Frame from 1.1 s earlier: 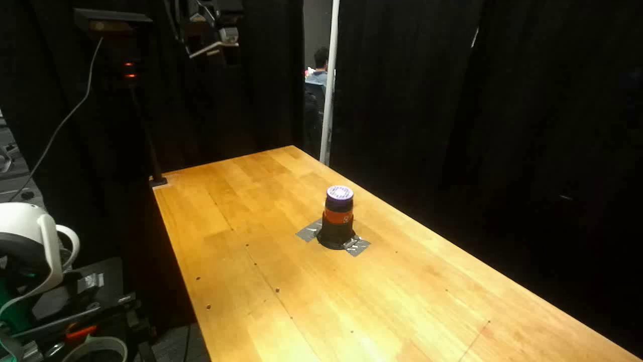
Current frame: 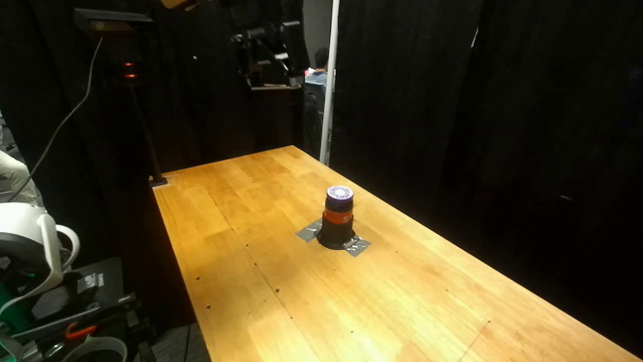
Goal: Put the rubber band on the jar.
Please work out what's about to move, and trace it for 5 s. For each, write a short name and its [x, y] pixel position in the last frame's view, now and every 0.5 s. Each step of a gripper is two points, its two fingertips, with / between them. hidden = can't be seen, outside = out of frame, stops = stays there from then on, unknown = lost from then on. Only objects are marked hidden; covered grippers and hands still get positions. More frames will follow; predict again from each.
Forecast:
thin tan rubber band: [274, 87] [317, 134] [333, 162] [339, 180] [346, 186] [344, 194] [340, 197] [335, 201] stops
gripper: [297, 101]/[264, 100] [339, 152]/[308, 142] [350, 178]/[322, 166] [353, 192]/[326, 179] [362, 198]/[333, 186] [359, 208]/[331, 195] [354, 210]/[326, 197] [345, 214]/[317, 201] [336, 217]/[309, 203] [323, 217]/[310, 209] [314, 212]/[312, 210]

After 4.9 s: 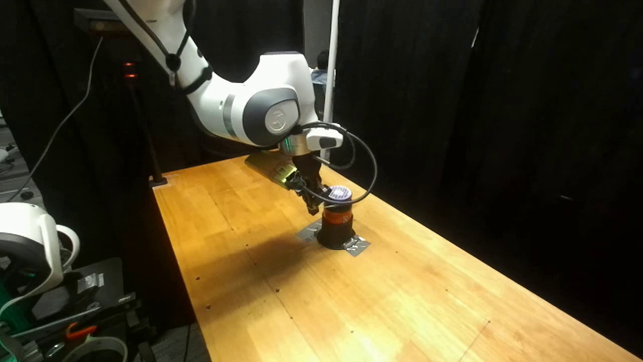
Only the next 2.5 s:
gripper: [314, 212]/[312, 210] [318, 209]/[315, 207] [323, 195]/[320, 193] [306, 192]/[304, 190] [300, 206]/[292, 202] [306, 215]/[283, 206]

